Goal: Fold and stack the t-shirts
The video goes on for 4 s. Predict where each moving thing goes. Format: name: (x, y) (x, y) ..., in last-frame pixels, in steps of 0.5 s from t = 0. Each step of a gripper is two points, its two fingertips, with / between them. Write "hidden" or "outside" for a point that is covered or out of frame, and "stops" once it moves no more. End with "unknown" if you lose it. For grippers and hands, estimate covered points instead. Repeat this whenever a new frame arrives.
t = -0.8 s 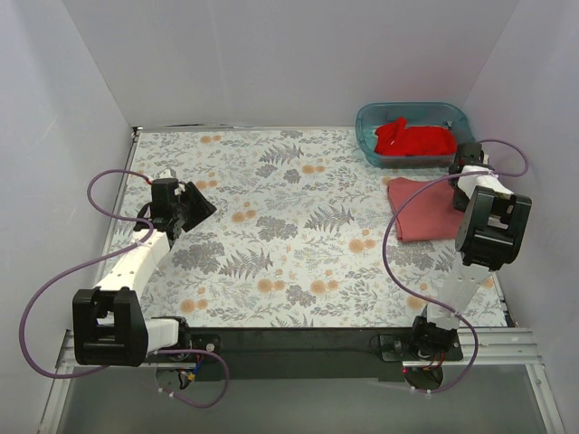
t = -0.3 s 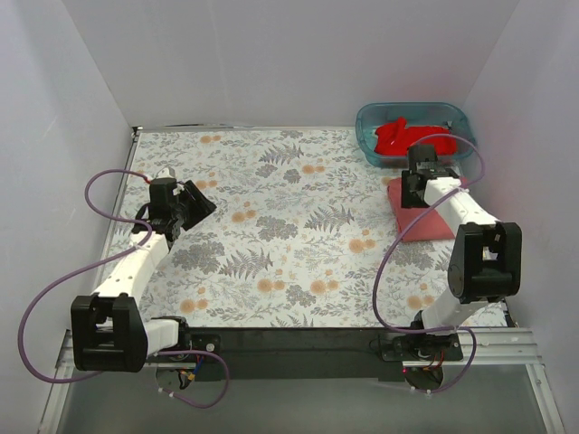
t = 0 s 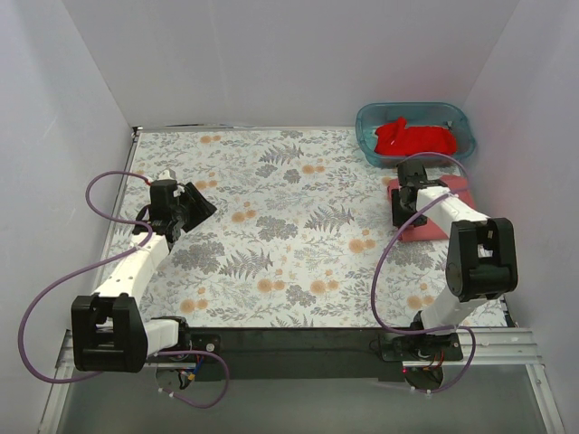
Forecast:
folded pink t-shirt: (432, 208) (432, 208) (436, 205) (447, 198) stops
robot's left gripper: (203, 216)/(215, 207) (204, 216)/(216, 207) (206, 216)/(217, 207) (207, 217)/(218, 209) (207, 217)/(218, 209) (206, 220)/(220, 210) (180, 214)/(197, 203) (183, 229)/(200, 218) (182, 230)/(199, 218)
robot's right gripper: (401, 226)/(414, 225) (395, 227)/(409, 226) (410, 227)/(410, 227) (412, 216)/(412, 216) (412, 216)/(416, 214) (406, 176)/(435, 174) (442, 207)/(482, 213) (432, 213)/(472, 216) (427, 217)/(466, 219)

